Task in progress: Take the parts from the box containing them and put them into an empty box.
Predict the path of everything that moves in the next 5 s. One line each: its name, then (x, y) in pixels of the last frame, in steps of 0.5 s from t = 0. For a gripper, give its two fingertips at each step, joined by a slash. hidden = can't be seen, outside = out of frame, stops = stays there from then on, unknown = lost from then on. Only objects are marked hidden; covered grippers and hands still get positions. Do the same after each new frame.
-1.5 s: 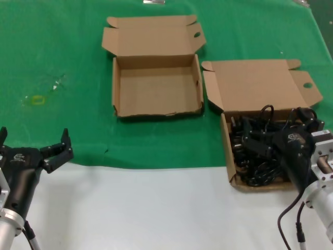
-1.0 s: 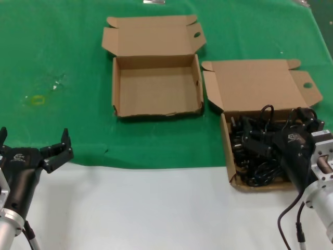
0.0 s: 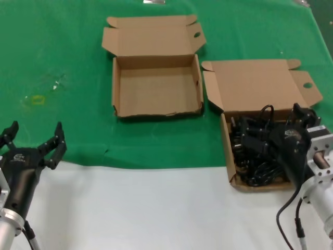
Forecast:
black coiled power cable: (275, 135) (275, 135) (275, 135) (275, 135) (275, 135) (275, 135) (275, 135) (275, 135) (274, 136) (277, 128) (269, 113)
robot's left gripper: (11, 129)/(57, 128) (22, 125)/(48, 125) (32, 124)/(40, 124) stops
robot's right gripper: (245, 119)/(295, 108) (244, 110)/(293, 88) (245, 131)/(276, 87) (273, 156)/(271, 103) (289, 150)/(271, 102) (284, 152)/(263, 108) (282, 149)/(264, 112) (282, 149)/(271, 125) (278, 143)/(272, 131) (282, 132)/(279, 124) (275, 120)/(273, 112)

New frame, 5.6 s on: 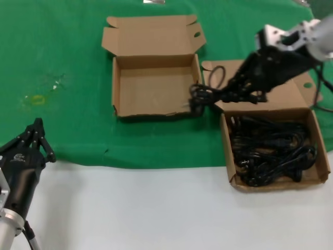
black coiled power cable: (224, 92) (190, 84) (168, 74) (159, 72) (157, 76) (161, 78) (164, 90) stops
robot's left gripper: (34, 124)/(38, 123) (34, 124)/(38, 123) (34, 124)/(38, 123) (34, 124)/(38, 123) (34, 124)/(38, 123) (34, 124)/(38, 123) (34, 124)/(38, 123) (33, 124)/(39, 124) (26, 125)/(45, 124) (13, 128)/(55, 127) (5, 131)/(61, 130)
robot's right gripper: (227, 99)/(226, 91) (191, 91)/(191, 83) (168, 81)/(168, 74) (158, 80)/(159, 73) (156, 85)/(156, 78) (159, 82)/(160, 74) (158, 85)/(159, 68) (155, 97)/(157, 65) (129, 125)/(141, 84) (123, 133)/(148, 94) (146, 127)/(182, 98)

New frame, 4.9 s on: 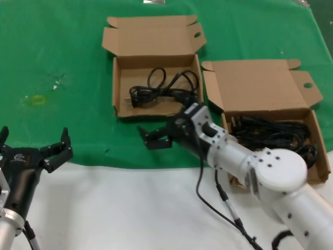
robot's right gripper: (139, 129)/(173, 97) (183, 123)/(226, 102) (241, 121)/(291, 110) (247, 121)/(297, 111) stops

